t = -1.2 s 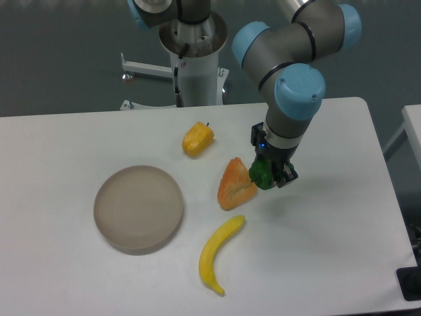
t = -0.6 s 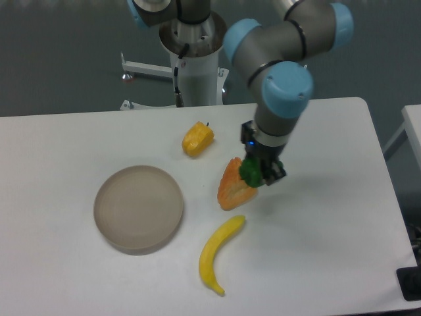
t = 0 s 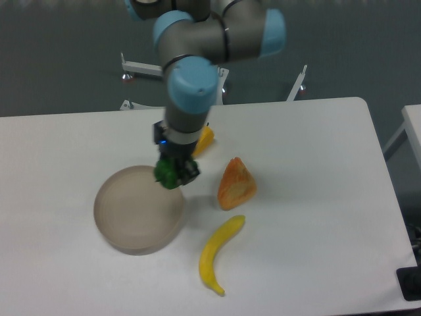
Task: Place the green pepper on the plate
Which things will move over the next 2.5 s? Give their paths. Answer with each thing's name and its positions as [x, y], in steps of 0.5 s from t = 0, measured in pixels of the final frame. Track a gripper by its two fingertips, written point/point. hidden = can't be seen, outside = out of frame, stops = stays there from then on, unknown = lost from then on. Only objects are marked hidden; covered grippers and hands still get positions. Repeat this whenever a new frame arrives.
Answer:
green pepper: [168, 173] [143, 192] [131, 204] stops
gripper: [169, 176]/[162, 166] [142, 200]/[133, 187] [142, 214]/[123, 186] [173, 205]/[150, 178] [240, 189]/[216, 163] [270, 182]/[251, 152]

